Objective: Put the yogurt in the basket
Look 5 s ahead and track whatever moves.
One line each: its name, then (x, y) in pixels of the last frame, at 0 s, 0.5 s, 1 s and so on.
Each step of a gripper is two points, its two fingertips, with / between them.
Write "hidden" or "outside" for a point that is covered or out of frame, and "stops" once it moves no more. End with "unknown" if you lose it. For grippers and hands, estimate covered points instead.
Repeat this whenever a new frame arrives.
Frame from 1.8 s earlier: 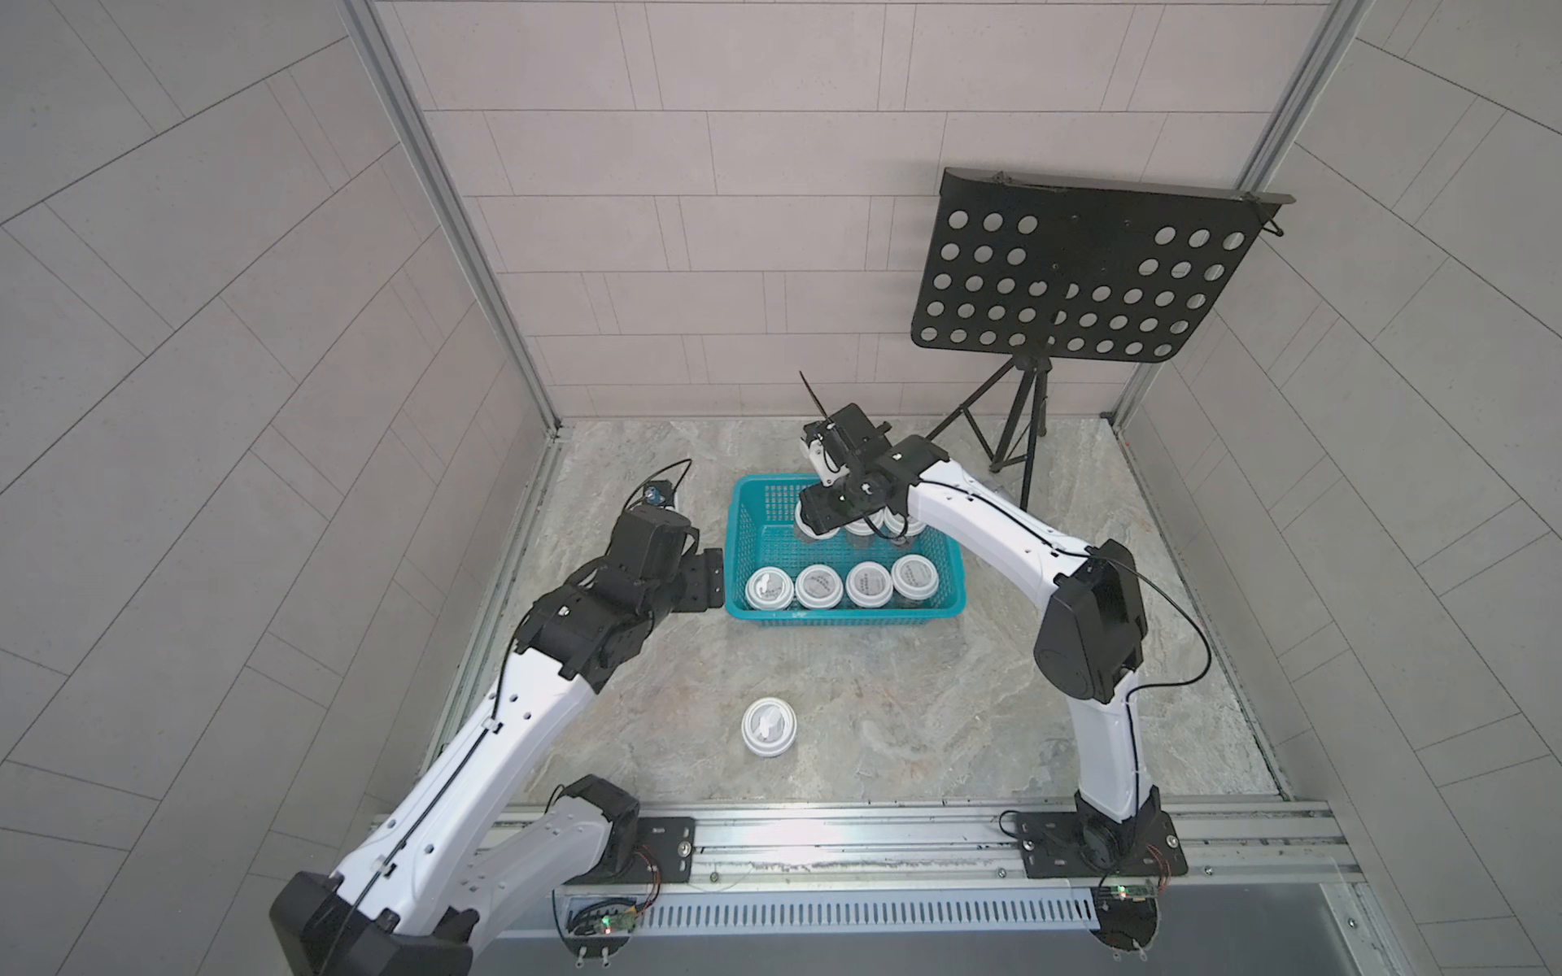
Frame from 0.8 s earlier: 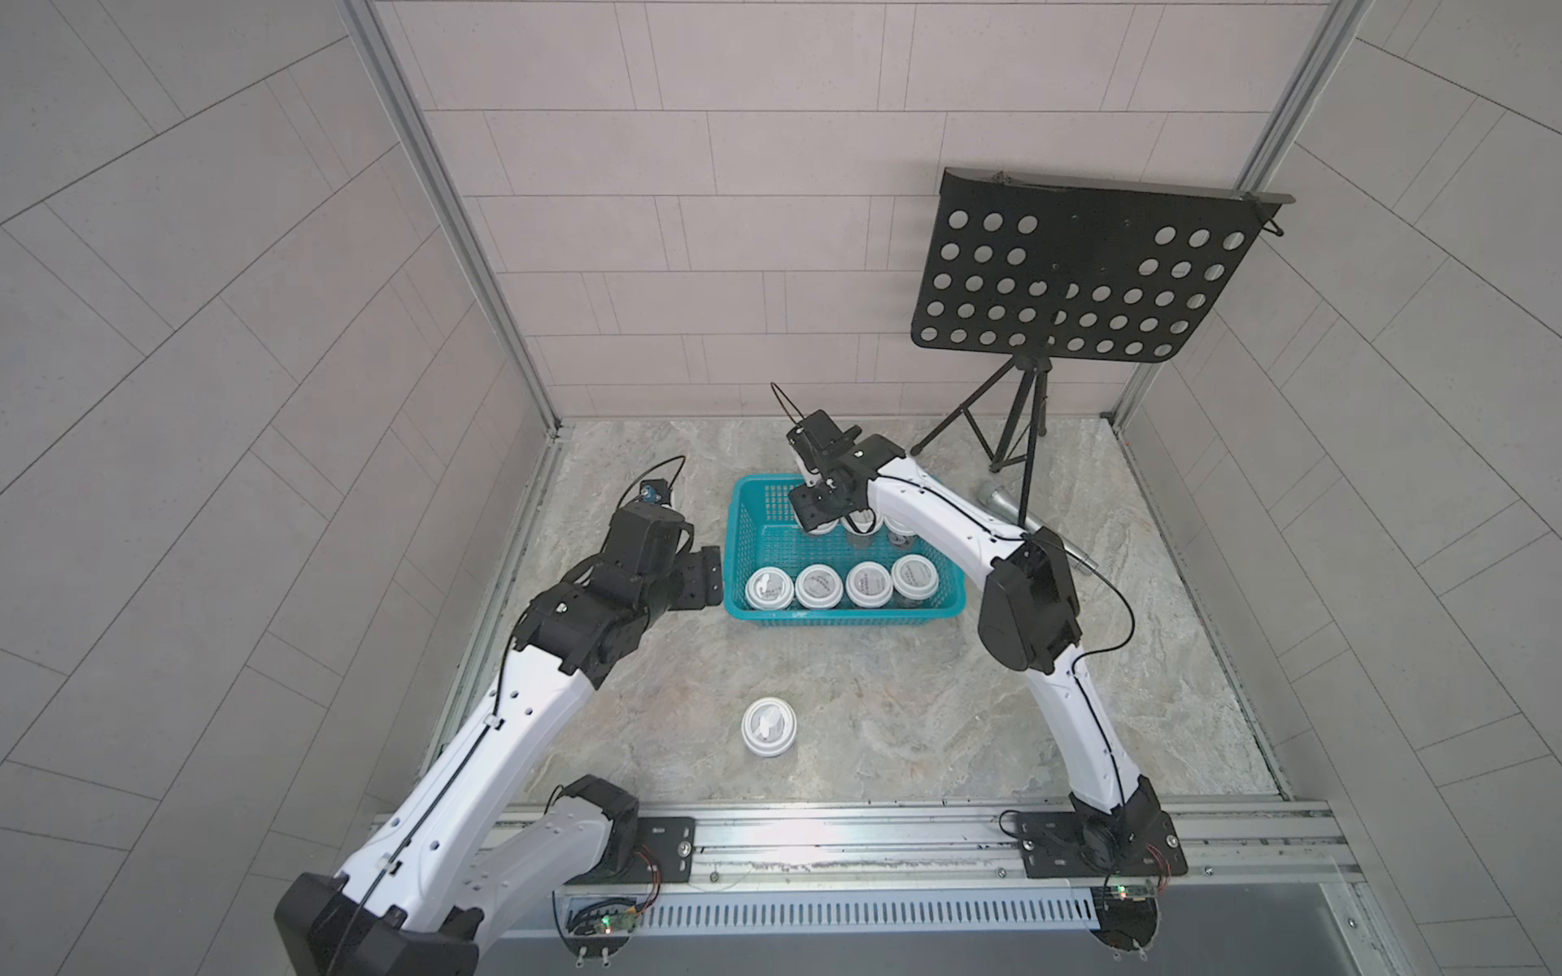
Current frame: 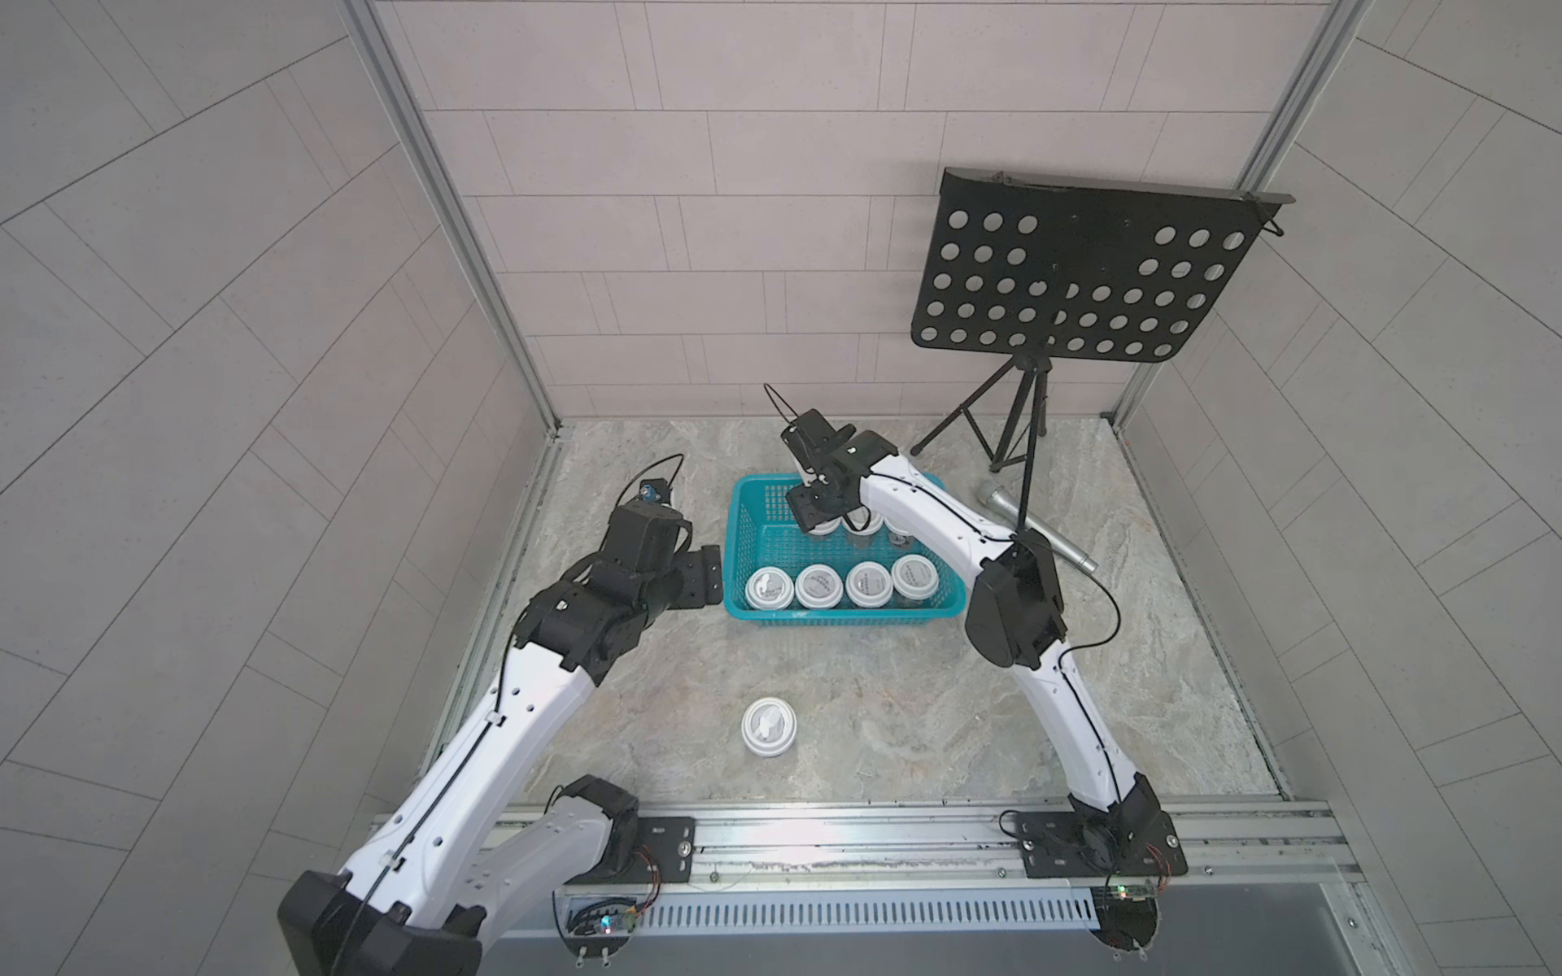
left gripper: (715, 581)/(657, 581) (715, 581)/(657, 581) (715, 581)/(657, 581) (723, 594)/(664, 594) (734, 635)/(673, 635) (766, 685)/(705, 681) (786, 712)/(725, 706) (796, 725)/(735, 718) stops
right gripper: (840, 510)/(798, 525) (844, 508)/(791, 527) (844, 505)/(788, 525) (869, 497)/(817, 515) (946, 531)/(893, 541) (1007, 567)/(953, 569) (1021, 577)/(968, 577) stops

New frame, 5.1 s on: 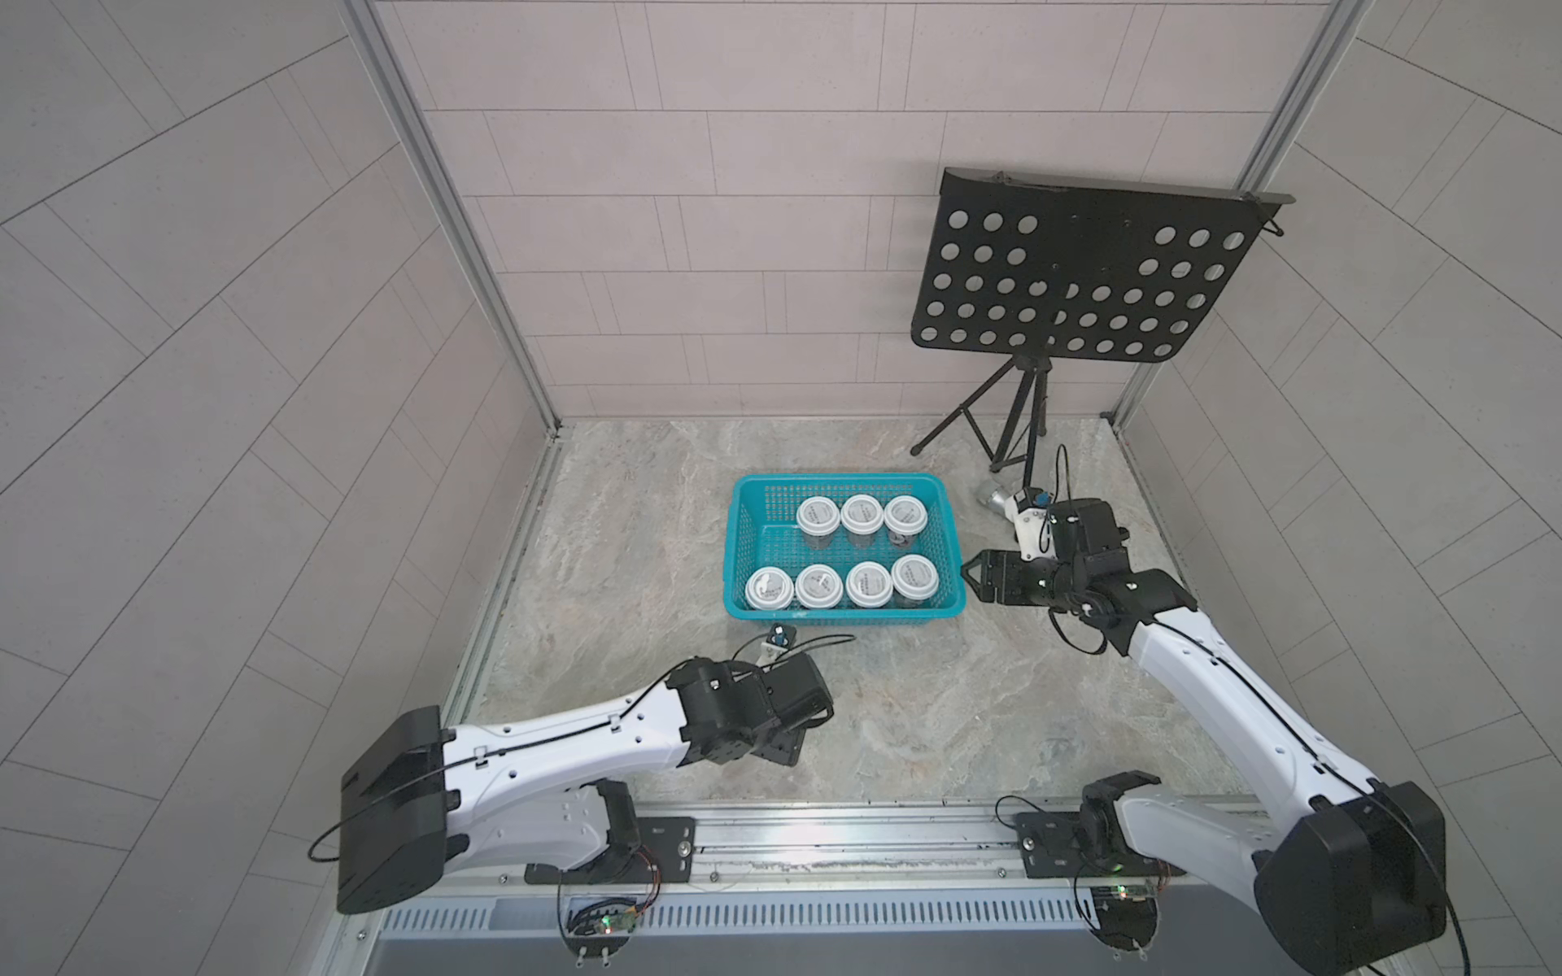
left gripper: (798, 734)/(739, 722) (796, 732)/(744, 720) (796, 730)/(744, 717) (788, 725)/(737, 712) (761, 683)/(713, 676) (730, 639)/(681, 637) (728, 581)/(681, 579) (757, 529)/(713, 526) (782, 513)/(736, 510) (790, 515)/(746, 512) (793, 520)/(749, 517)

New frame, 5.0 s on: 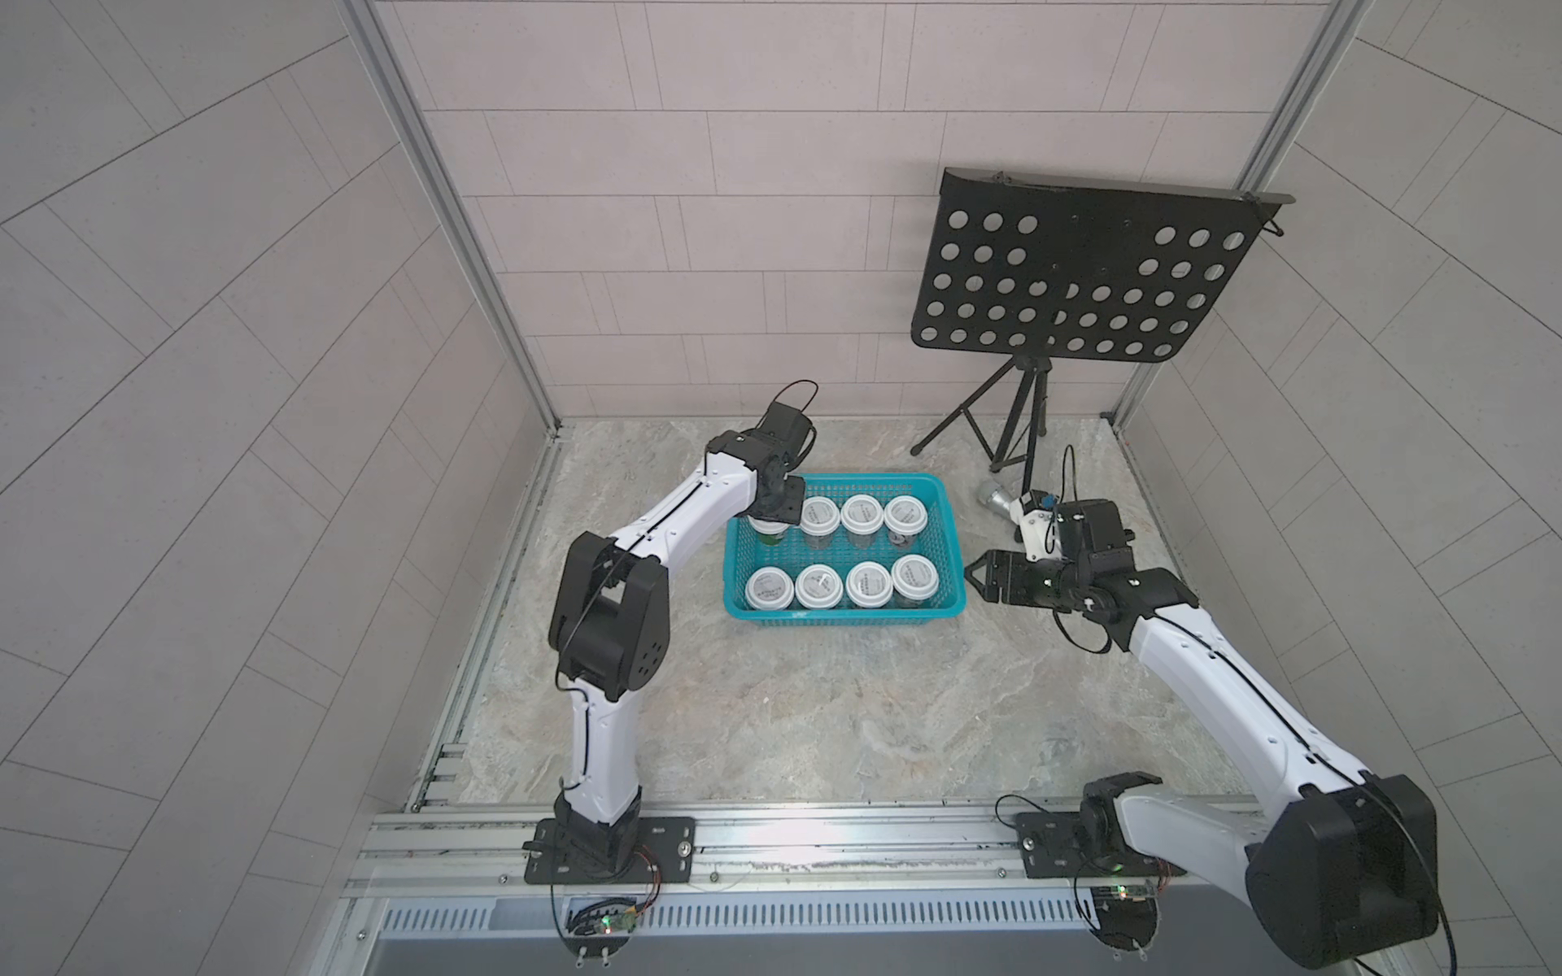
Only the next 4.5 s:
left gripper: (793, 520)/(749, 517) (796, 522)/(752, 520) (796, 522)/(752, 520) (803, 522)/(747, 517) (786, 518)/(731, 513) (729, 534)/(674, 528) (677, 557)/(620, 552) (680, 572)/(622, 571) stops
right gripper: (1025, 578)/(971, 578) (1025, 578)/(971, 578) (1025, 578)/(971, 578) (1025, 578)/(971, 578) (1038, 578)/(984, 575) (1065, 581)/(1011, 572) (1079, 587)/(1024, 576) (1072, 591)/(1016, 581) (1068, 585)/(1012, 575) (1067, 578)/(1010, 569)

